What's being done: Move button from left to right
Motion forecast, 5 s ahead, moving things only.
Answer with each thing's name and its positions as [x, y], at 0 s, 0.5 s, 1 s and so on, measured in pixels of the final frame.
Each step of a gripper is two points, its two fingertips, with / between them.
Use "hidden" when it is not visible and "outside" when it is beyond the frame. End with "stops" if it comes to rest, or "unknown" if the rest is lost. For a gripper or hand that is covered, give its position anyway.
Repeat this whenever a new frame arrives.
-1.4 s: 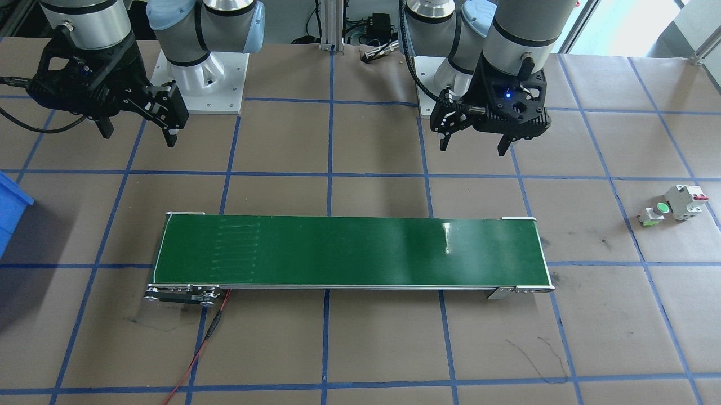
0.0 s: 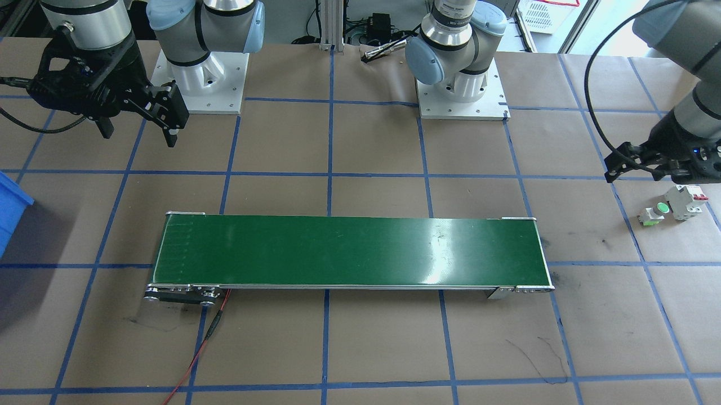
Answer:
green push button: [653, 214] [653, 214] [653, 214] [653, 214] [653, 214] [653, 214] [653, 213] [653, 210] [652, 206] [610, 218] [560, 232]
right gripper: [609, 181]/[665, 185] [620, 189]/[673, 193] [631, 197]/[681, 202] [639, 204]/[685, 209] [639, 208]/[679, 213] [640, 212]/[672, 217] [640, 214]/[667, 218] [641, 211]/[666, 215] [641, 207]/[664, 211] [599, 219]/[621, 223] [551, 233]/[572, 237]

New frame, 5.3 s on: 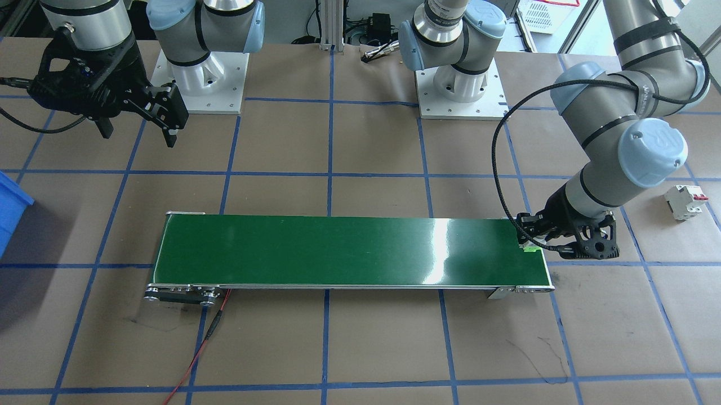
green push button: [531, 241] [521, 244] [511, 247] [497, 249] [476, 249] [446, 249] [416, 248] [390, 248] [364, 248] [339, 247] [316, 247]
left gripper: [107, 137]/[171, 146] [107, 137]/[171, 146] [107, 137]/[171, 146] [107, 138]/[171, 147] [107, 140]/[171, 149] [121, 181]/[183, 188] [136, 217]/[195, 224] [144, 227]/[203, 234] [152, 237]/[211, 244] [171, 241]/[228, 249] [196, 242]/[252, 250]
right gripper: [522, 242]/[542, 245] [507, 240]/[539, 244] [492, 239]/[535, 244] [472, 232]/[525, 237] [442, 212]/[497, 215] [434, 206]/[489, 209] stops

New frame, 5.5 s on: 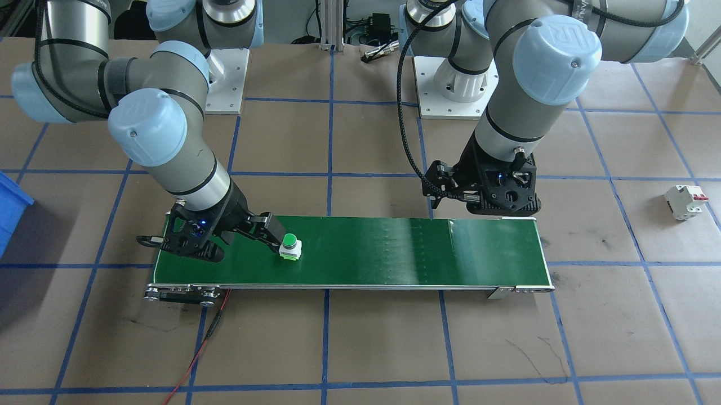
green push button: [291, 246] [262, 247] [234, 249] [202, 252] [104, 250] hidden hidden hidden hidden hidden hidden
left gripper: [224, 243]/[277, 252] [226, 251]/[272, 260] [216, 255]/[251, 262] [192, 255]/[213, 260] [92, 253]/[116, 258] outside outside outside outside outside outside

